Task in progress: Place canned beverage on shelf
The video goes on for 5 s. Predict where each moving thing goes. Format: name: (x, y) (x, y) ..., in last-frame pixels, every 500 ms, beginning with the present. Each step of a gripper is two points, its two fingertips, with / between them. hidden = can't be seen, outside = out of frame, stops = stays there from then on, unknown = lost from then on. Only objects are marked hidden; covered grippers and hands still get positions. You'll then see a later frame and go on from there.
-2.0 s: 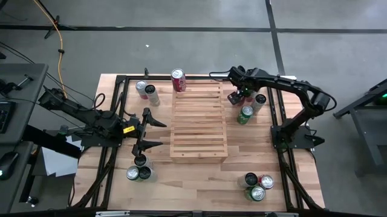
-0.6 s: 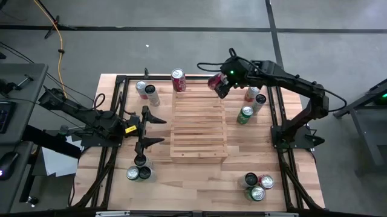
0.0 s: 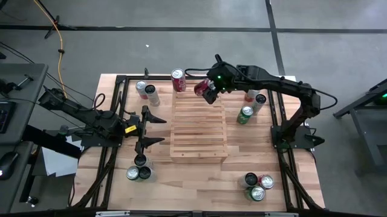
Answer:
dark red soda can: (203, 87) (206, 100) (205, 110) (207, 113) (203, 109) (205, 93) (201, 89) stops
robot's left gripper: (167, 122)/(165, 139) (167, 123)/(165, 139) (171, 126)/(170, 142) (176, 124)/(176, 140) (176, 124)/(176, 140) (176, 124)/(176, 140) (176, 124)/(176, 140) (176, 124)/(176, 140) (176, 125)/(176, 141) (174, 129)/(173, 146) (168, 129)/(166, 146)
robot's right gripper: (204, 90)/(212, 82) (206, 104)/(212, 95) (204, 124)/(208, 112) (209, 118)/(215, 106) (203, 109)/(209, 97) (204, 89)/(212, 80) (199, 91)/(207, 83) (199, 93)/(208, 82) (198, 92)/(206, 80) (207, 98)/(216, 84) (224, 102)/(234, 89)

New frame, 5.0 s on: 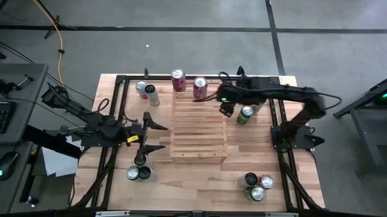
dark red soda can: (200, 88) (200, 88) (200, 88) (201, 87) (197, 86) (194, 84) stops
robot's right gripper: (224, 102)/(234, 89) (207, 105)/(215, 93) (197, 96)/(206, 85) (196, 91)/(204, 82) (195, 85)/(203, 77) (189, 86)/(196, 78) (189, 87)/(196, 79) (189, 91)/(198, 79) (214, 100)/(223, 86) (232, 102)/(243, 91) (246, 91)/(261, 87)

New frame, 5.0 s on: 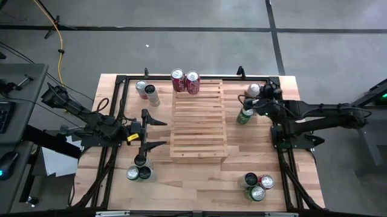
robot's right gripper: (246, 91)/(261, 87) (252, 96)/(267, 95) (251, 97)/(266, 97) (251, 97)/(266, 97) (248, 86)/(263, 82) (233, 132)/(234, 119) (248, 178)/(256, 162) (266, 193)/(275, 176) (276, 194)/(286, 177) (275, 192)/(283, 175) (271, 189)/(281, 173)

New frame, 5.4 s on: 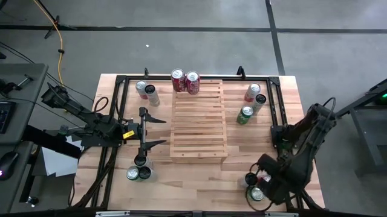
robot's right gripper: (265, 181)/(276, 166) (268, 175)/(280, 162) (265, 185)/(278, 173) (262, 188)/(276, 178) (260, 191)/(275, 183) (260, 191)/(274, 183) (261, 186)/(276, 177) (260, 185)/(276, 178) (259, 182)/(275, 176) stops

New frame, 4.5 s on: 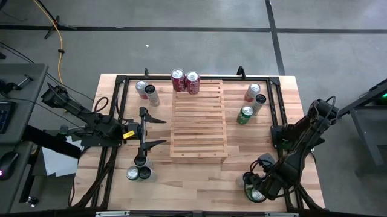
dark red soda can: (263, 181) (261, 181) (261, 181) (261, 180) (261, 178) (263, 171) (262, 153) (247, 133) (236, 118) (212, 115) (194, 125)
robot's left gripper: (166, 123)/(166, 140) (166, 123)/(166, 140) (166, 123)/(166, 140) (166, 123)/(166, 140) (166, 123)/(166, 140) (166, 123)/(167, 140) (166, 122)/(166, 140) (166, 122)/(166, 140) (166, 123)/(167, 140) (169, 124)/(169, 141) (176, 120)/(178, 136)
robot's right gripper: (259, 181)/(275, 175) (259, 182)/(275, 177) (259, 183)/(273, 179) (263, 182)/(274, 178) (262, 180)/(273, 175) (266, 173)/(277, 169) (263, 153)/(274, 149) (250, 137)/(260, 132) (244, 117)/(254, 110) (217, 118)/(225, 107) (198, 133)/(203, 120)

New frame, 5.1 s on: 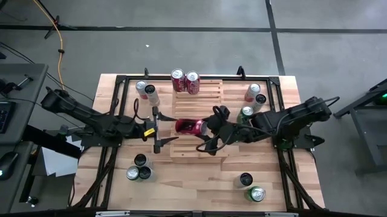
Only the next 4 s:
dark red soda can: (190, 127) (189, 131) (190, 131) (190, 130) (187, 123) (185, 118) (186, 116) stops
robot's left gripper: (178, 121)/(179, 137) (182, 123)/(183, 139) (188, 127)/(187, 143) (188, 124)/(188, 137) (182, 114)/(185, 127) (180, 113)/(183, 126) (183, 115)/(182, 128) (183, 111)/(183, 124) (187, 114)/(187, 127)
robot's right gripper: (196, 134)/(201, 121) (194, 137)/(198, 124) (193, 137)/(197, 124) (192, 135)/(197, 120) (196, 129)/(202, 114) (213, 124)/(222, 111) (197, 129)/(204, 115) (192, 130)/(194, 114) (191, 120)/(194, 105)

